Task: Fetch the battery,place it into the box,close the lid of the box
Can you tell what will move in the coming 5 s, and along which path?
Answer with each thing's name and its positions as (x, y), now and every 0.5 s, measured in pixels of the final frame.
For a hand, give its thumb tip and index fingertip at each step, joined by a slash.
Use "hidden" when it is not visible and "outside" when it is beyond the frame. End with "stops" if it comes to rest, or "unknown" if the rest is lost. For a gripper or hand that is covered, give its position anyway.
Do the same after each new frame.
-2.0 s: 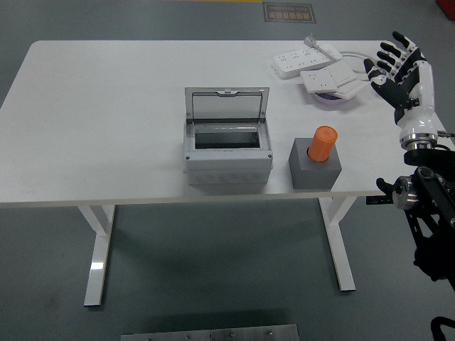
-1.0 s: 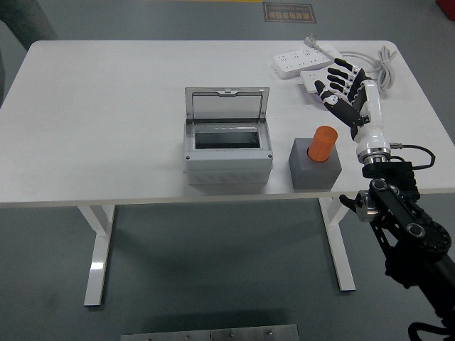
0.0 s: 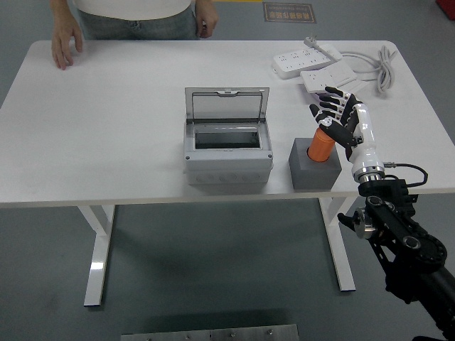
black and white robot hand: (312, 106)/(326, 88) (311, 113)/(324, 96) (307, 117)/(321, 100) (308, 119)/(322, 102) (309, 125)/(322, 108) (301, 128)/(314, 111) (302, 131)/(315, 112) (303, 132)/(315, 114) (305, 132)/(315, 115) (312, 130)/(313, 120) (313, 132)/(312, 123)
human hand on the left: (80, 50)/(71, 64) (132, 41)/(114, 55) (135, 45)/(114, 56) (135, 47)/(114, 57) (135, 43)/(117, 54) (141, 28)/(127, 40) (136, 26)/(118, 34) (156, 79)/(135, 89) stops
human hand on the right: (199, 34)/(203, 37) (248, 33)/(251, 39) (259, 33)/(261, 39) (259, 30)/(261, 36) (248, 33)/(251, 38) (205, 103)/(218, 107) (206, 113)/(221, 113) stops

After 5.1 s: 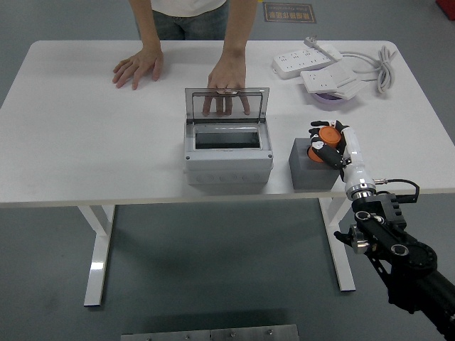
orange cylindrical battery: (324, 143) (323, 142) (319, 134) (318, 121) (316, 114) (302, 104) (284, 112) (278, 113) (270, 121) (253, 126) (247, 124)
black and white robot hand: (314, 133)/(311, 124) (312, 131)/(309, 121) (307, 121)/(305, 112) (305, 109)/(302, 100) (298, 99)/(294, 93) (278, 93)/(274, 89) (261, 106)/(257, 101) (256, 109)/(252, 104) (248, 118)/(245, 113) (232, 127)/(229, 121) (226, 126)/(223, 118)
human hand on the left: (155, 79)/(134, 89) (126, 27)/(112, 24) outside outside outside (146, 18)/(135, 25) (152, 17)/(153, 21) stops

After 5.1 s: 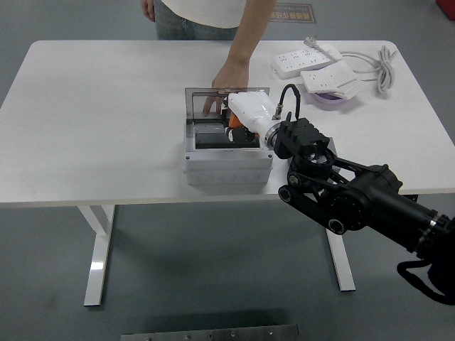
orange cylindrical battery: (246, 124) (242, 118) (235, 123) (237, 128) (236, 130) (236, 132) (235, 140) (235, 148) hidden hidden hidden
black and white robot hand: (225, 125)/(222, 117) (221, 119)/(218, 113) (215, 124)/(212, 117) (217, 129)/(214, 123) (216, 131)/(213, 126) (214, 133)/(211, 127) (207, 139)/(209, 126) (193, 139)/(205, 115) (189, 117)/(204, 93) (201, 81)/(220, 63) (196, 78)/(214, 65)

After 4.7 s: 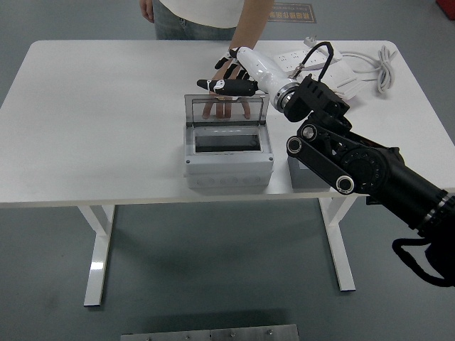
transparent hinged box lid: (227, 109) (227, 109) (227, 109) (227, 111) (227, 113) (227, 118) (227, 123) (227, 134) (227, 139) stops
black and white robot hand: (198, 83)/(216, 67) (195, 75)/(213, 65) (195, 93)/(213, 82) (195, 100)/(213, 87) (193, 102)/(210, 89) (193, 107)/(212, 94) (193, 113)/(213, 102) (196, 116)/(216, 106) (223, 99)/(238, 94) (300, 54)/(294, 63) (425, 5)/(393, 15)
human hand on the left: (151, 18)/(153, 22) (151, 18)/(153, 22) (151, 18)/(153, 22) (151, 19)/(152, 22) (151, 19)/(152, 23) (151, 19)/(152, 23) (151, 19)/(152, 23) (146, 11)/(147, 15) outside (30, 6)/(23, 6) outside
human hand on the right: (205, 118)/(220, 118) (205, 118)/(220, 118) (205, 118)/(220, 118) (205, 117)/(220, 118) (205, 117)/(220, 118) (205, 116)/(219, 117) (205, 115)/(219, 117) (205, 116)/(219, 117) (204, 109)/(218, 109) outside outside

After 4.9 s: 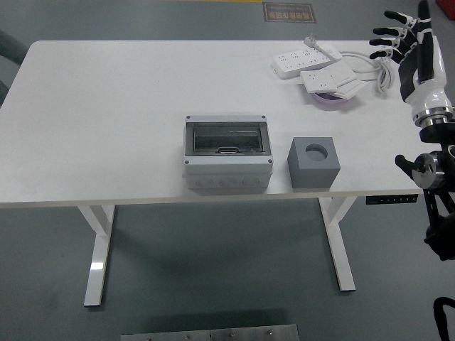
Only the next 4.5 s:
black and white robot hand: (423, 2)/(386, 14) (432, 18)/(419, 21) (424, 37)/(450, 25) (414, 44)/(435, 28) (411, 52)/(427, 29) (418, 57)/(430, 29) (423, 57)/(434, 29) (425, 57)/(434, 32) (416, 55)/(438, 30) (400, 55)/(444, 28)

